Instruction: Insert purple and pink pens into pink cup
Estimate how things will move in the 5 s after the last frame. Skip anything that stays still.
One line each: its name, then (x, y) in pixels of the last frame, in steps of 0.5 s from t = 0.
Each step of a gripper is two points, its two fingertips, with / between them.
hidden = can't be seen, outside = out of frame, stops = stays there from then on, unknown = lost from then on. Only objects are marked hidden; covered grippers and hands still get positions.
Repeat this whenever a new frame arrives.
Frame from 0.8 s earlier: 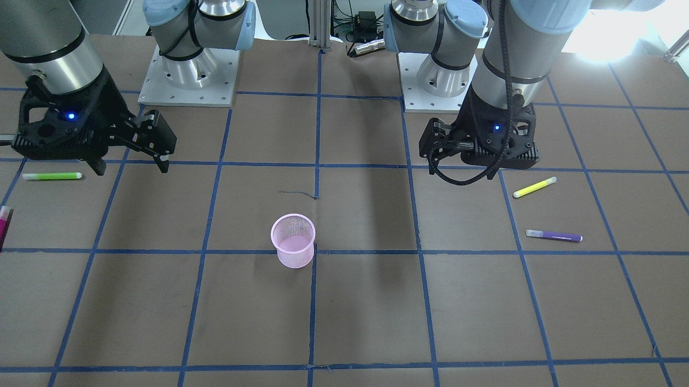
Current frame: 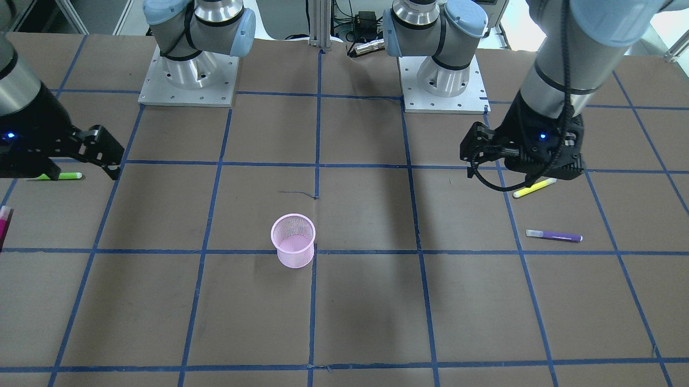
robot's left gripper: (523, 184)/(470, 176) (583, 208)/(536, 184) (609, 237)/(575, 201) (615, 249)/(595, 210) (599, 258)/(590, 222) (583, 259)/(577, 227) (574, 253)/(569, 221) (568, 248)/(566, 229) (567, 244)/(565, 235) (571, 241)/(570, 238) (577, 238)/(576, 235)
robot's right gripper: (115, 177)/(59, 177) (22, 211)/outside (6, 229)/outside (8, 237)/outside (7, 242)/outside (7, 245)/outside outside outside (19, 255)/(9, 257) (139, 252)/(128, 255) (262, 247)/(252, 250)

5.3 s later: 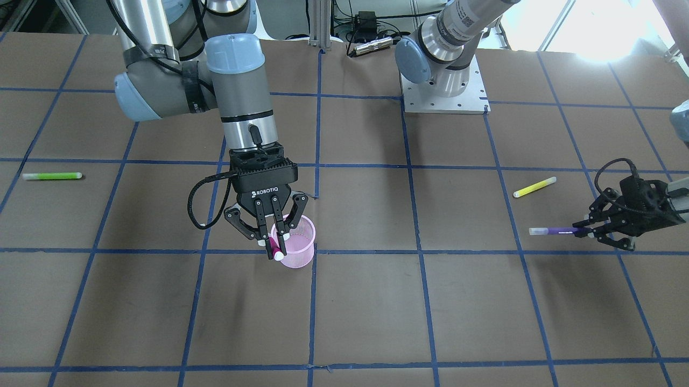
purple pen: (557, 231) (525, 216) (492, 201) (450, 197) (398, 194) (330, 194) (291, 199) (291, 212) (288, 230) stops
pink pen: (273, 243) (283, 241) (293, 239) (294, 242) stops
robot's left gripper: (575, 233)/(574, 229) (546, 209)/(545, 206) (512, 189)/(510, 186) (463, 175)/(460, 172) (393, 164)/(390, 165) (311, 170)/(308, 172) (286, 184)/(284, 186) (287, 196)/(284, 199) (307, 190)/(284, 212) (347, 188)/(321, 212) (427, 183)/(387, 188)
robot's right gripper: (280, 254)/(271, 256) (292, 253)/(283, 255) (299, 253)/(290, 255) (301, 254)/(286, 257) (289, 250)/(240, 256) (212, 263)/(157, 263) (166, 237)/(111, 234) (157, 232)/(101, 228) (162, 218)/(106, 213) (173, 198)/(117, 193) (180, 189)/(124, 184)

